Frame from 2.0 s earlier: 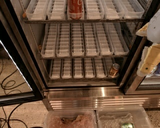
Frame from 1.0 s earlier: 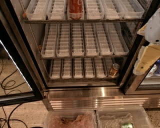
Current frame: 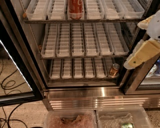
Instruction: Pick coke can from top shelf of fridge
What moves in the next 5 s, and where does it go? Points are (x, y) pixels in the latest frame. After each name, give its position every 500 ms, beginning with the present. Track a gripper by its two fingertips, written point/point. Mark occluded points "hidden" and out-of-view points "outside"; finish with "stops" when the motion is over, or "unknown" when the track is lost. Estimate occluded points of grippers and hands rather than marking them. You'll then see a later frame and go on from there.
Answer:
robot gripper with yellow fingers: (126, 66)/(138, 25) (122, 61)/(137, 21) (119, 57)/(136, 18) (114, 52)/(134, 14) (105, 47)/(128, 12) (97, 36)/(126, 7) (96, 31)/(128, 3) (88, 28)/(122, 3) (85, 25)/(119, 2) (80, 21)/(115, 0) (75, 18)/(108, 0)

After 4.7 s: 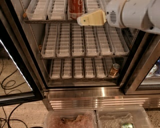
robot gripper with yellow fingers: (78, 20)/(112, 0) (73, 16)/(106, 0) (70, 15)/(104, 1) (70, 16)/(103, 3) (69, 15)/(102, 3) (67, 13)/(100, 2) (64, 12)/(98, 1) (63, 10)/(96, 1) (58, 9)/(90, 0) (52, 7)/(86, 0) (50, 6)/(83, 0)

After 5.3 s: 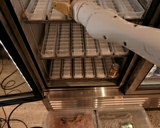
red coke can: (75, 6) (75, 6) (75, 6) (74, 3) (75, 0) (78, 1) (80, 3) (81, 6) (81, 6) (77, 2) (77, 0)
robot gripper with yellow fingers: (53, 3)/(81, 0) (62, 0)/(78, 0) (65, 0)/(77, 0) (66, 0)/(77, 0) (67, 0)/(80, 0) (69, 0)/(83, 0) (70, 0)/(85, 0) (72, 2)/(87, 0) (72, 1)/(87, 0) (68, 0)/(84, 0) (68, 0)/(84, 0)

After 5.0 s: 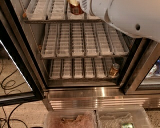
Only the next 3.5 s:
red coke can: (77, 0) (82, 5) (86, 10) (83, 12) (86, 21) (86, 22) (86, 25) (85, 27)
robot gripper with yellow fingers: (68, 0)/(84, 0) (72, 3)/(88, 1) (76, 7)/(92, 2) (73, 9)/(89, 5) (76, 19)/(92, 15) (76, 20)/(93, 15) (76, 23)/(93, 18) (75, 25)/(92, 21)

